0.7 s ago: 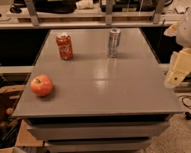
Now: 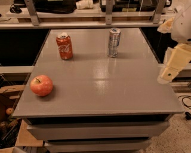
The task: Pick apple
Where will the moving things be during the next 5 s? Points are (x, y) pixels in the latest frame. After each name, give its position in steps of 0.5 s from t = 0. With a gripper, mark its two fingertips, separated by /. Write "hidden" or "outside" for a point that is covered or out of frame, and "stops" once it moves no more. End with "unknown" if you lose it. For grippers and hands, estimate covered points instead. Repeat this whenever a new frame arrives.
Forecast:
robot gripper: (158, 30)/(161, 82) (137, 25)/(141, 77) (116, 21)/(120, 73) (97, 23)/(101, 73) (81, 39)/(87, 83) (69, 48)/(77, 88) (57, 54)/(67, 92) (45, 58)/(57, 95) (38, 62)/(53, 98) (34, 68)/(50, 100) (34, 74)/(45, 98)

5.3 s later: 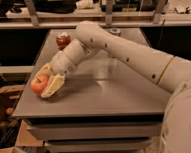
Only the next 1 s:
red apple: (42, 85) (44, 80) (46, 75)
robot gripper: (35, 77)/(43, 96) (37, 72)/(45, 91) (39, 67)/(47, 86)

